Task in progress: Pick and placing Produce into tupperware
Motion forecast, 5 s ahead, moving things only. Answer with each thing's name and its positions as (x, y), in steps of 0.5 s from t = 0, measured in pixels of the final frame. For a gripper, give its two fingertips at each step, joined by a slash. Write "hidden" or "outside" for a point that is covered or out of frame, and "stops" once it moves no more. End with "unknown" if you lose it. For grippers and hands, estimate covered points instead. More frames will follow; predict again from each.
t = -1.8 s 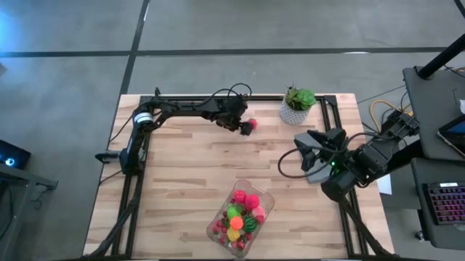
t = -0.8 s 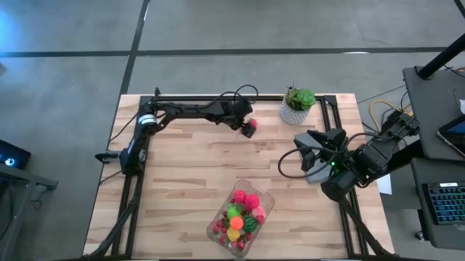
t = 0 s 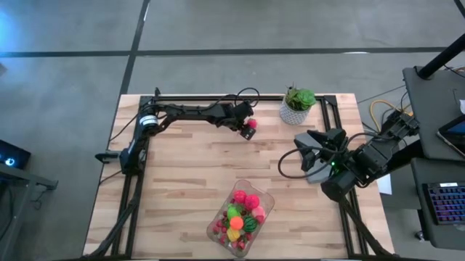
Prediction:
robot's left gripper: (240, 124)/(247, 129) (238, 125)/(245, 130) (240, 128)/(247, 133) (239, 131)/(245, 135) (245, 127)/(250, 131) (243, 128)/(249, 131) (244, 128)/(247, 131) (245, 130)/(248, 132) (255, 142)/(257, 145) (242, 137)/(245, 140) (239, 133)/(244, 137)

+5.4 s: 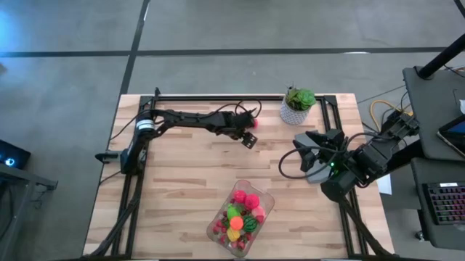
robot's left gripper: (241, 132)/(249, 138) (243, 133)/(250, 138) (245, 131)/(250, 135) (240, 133)/(246, 138) (241, 133)/(247, 138) (242, 136)/(246, 139) (242, 137)/(246, 140) (242, 139)/(244, 140) (248, 145)/(250, 147) (240, 198)/(241, 201) (240, 216)/(241, 218)

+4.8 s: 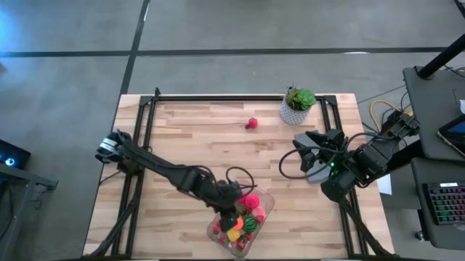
robot's left gripper: (237, 214)/(238, 216) (246, 215)/(247, 219) (246, 200)/(251, 207) (233, 162)/(237, 170) (239, 158)/(241, 167) (240, 172)/(243, 181) (246, 190)/(249, 200) (248, 166)/(250, 176) (232, 127)/(235, 136) (227, 116)/(231, 123) (234, 107)/(238, 113)
robot's right gripper: (293, 140)/(305, 132) (293, 141)/(305, 133) (293, 141)/(304, 133) (292, 141)/(304, 133) (291, 141)/(303, 134) (281, 150)/(289, 145) (271, 163)/(277, 153) (262, 128)/(273, 121) (275, 92)/(289, 90) (276, 86)/(290, 83) (272, 92)/(286, 86)

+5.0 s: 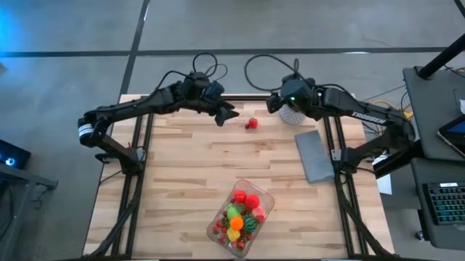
red toy strawberry: (253, 123) (253, 123) (253, 123) (253, 123) (253, 123) (254, 123) (250, 123) hidden hidden hidden (235, 202)
robot's left gripper: (234, 107)/(238, 113) (228, 118)/(232, 122) (203, 114)/(209, 118) (197, 118)/(203, 122) (197, 119)/(203, 123) (197, 120)/(203, 124) (197, 119)/(203, 124) (200, 120)/(206, 126) (206, 127)/(210, 132) (209, 135)/(212, 139) (221, 125)/(223, 131)
robot's right gripper: (272, 92)/(286, 86) (258, 111)/(269, 105) (250, 117)/(261, 113) (250, 120)/(262, 118) (247, 122)/(258, 120) (249, 123)/(257, 121) (245, 124)/(252, 122) (245, 150)/(248, 144) (252, 187)/(255, 179) (239, 211)/(243, 200) (249, 169)/(261, 155)

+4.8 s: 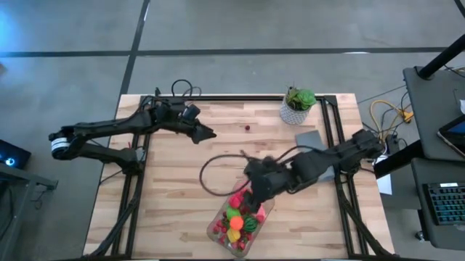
robot's left gripper: (213, 131)/(216, 135) (232, 127)/(233, 135) (241, 123)/(244, 131) (243, 118)/(246, 127) (241, 124)/(244, 132) (246, 126)/(249, 134) (250, 125)/(256, 129) (234, 121)/(238, 124) (238, 120)/(242, 124) (230, 115)/(230, 124) (243, 124)/(243, 132)
robot's right gripper: (240, 196)/(248, 181) (259, 156)/(272, 144) (261, 145)/(276, 135) (261, 140)/(276, 130) (261, 140)/(276, 132) (262, 141)/(276, 132) (262, 143)/(276, 134) stops

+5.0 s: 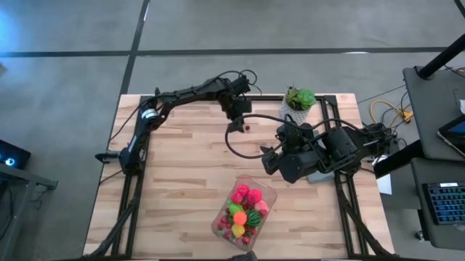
small dark red grape: (247, 128) hidden (247, 128) (247, 128) (247, 128) hidden hidden hidden (227, 130) stops
robot's left gripper: (243, 124)/(243, 132) (250, 127)/(252, 130) (234, 128)/(237, 132) (210, 124)/(212, 129) (192, 138)/(193, 142) (196, 134)/(196, 139) (200, 133)/(200, 137) (199, 131)/(198, 135) (198, 133)/(198, 137) (200, 128)/(200, 132) (213, 130)/(217, 131)
robot's right gripper: (262, 147)/(275, 136) (262, 144)/(276, 134) (269, 135)/(273, 133) (269, 135)/(269, 135) (259, 132)/(259, 132) (249, 128)/(249, 128) (252, 124)/(252, 124) (249, 126)/(249, 126) (226, 123)/(226, 123) (237, 114)/(237, 114) (250, 93)/(258, 89)

